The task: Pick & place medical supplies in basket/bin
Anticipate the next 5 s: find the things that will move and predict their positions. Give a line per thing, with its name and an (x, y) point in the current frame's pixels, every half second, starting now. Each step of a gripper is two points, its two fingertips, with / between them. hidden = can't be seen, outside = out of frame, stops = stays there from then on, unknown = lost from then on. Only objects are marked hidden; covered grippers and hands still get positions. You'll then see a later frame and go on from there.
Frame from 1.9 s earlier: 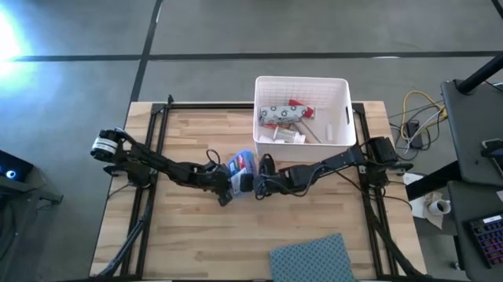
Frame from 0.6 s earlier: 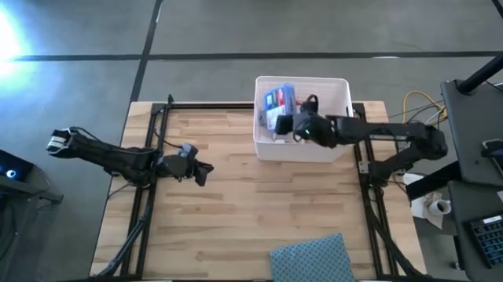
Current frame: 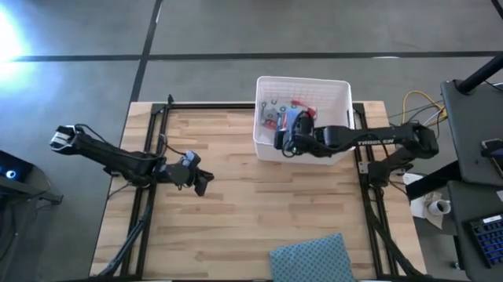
blue first aid kit: (292, 125) (303, 133) (307, 135) (311, 136) stops
robot's left gripper: (213, 175)/(214, 177) (216, 177)/(217, 179) (215, 174)/(216, 176) (216, 168)/(218, 170) (220, 184)/(219, 186) (218, 184)/(217, 186) (217, 176)/(216, 178) (206, 170)/(205, 172) (200, 170)/(198, 172) stops
robot's right gripper: (282, 137)/(294, 137) (299, 123)/(314, 123) (290, 139)/(302, 137) (302, 154)/(314, 147) (312, 182)/(313, 166) (311, 195)/(301, 180) (328, 174)/(319, 159) (342, 166)/(333, 153) (345, 169)/(336, 155) (350, 177)/(339, 162) (350, 126)/(355, 116)

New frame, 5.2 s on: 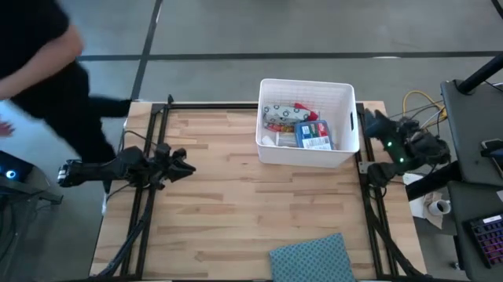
blue first aid kit: (314, 137) (314, 137) (308, 139) (303, 141) (298, 144) (293, 147) stops
white plastic basket: (307, 122) (307, 122) (298, 123) (291, 124) (286, 125) (281, 126) stops
robot's right gripper: (362, 111)/(371, 110) (367, 108)/(377, 109) (353, 121)/(358, 125) (332, 139)/(329, 139) (331, 137)/(338, 130) (320, 177)/(318, 165) (329, 183)/(322, 167) (321, 183)/(315, 168) (320, 179)/(315, 164) stops

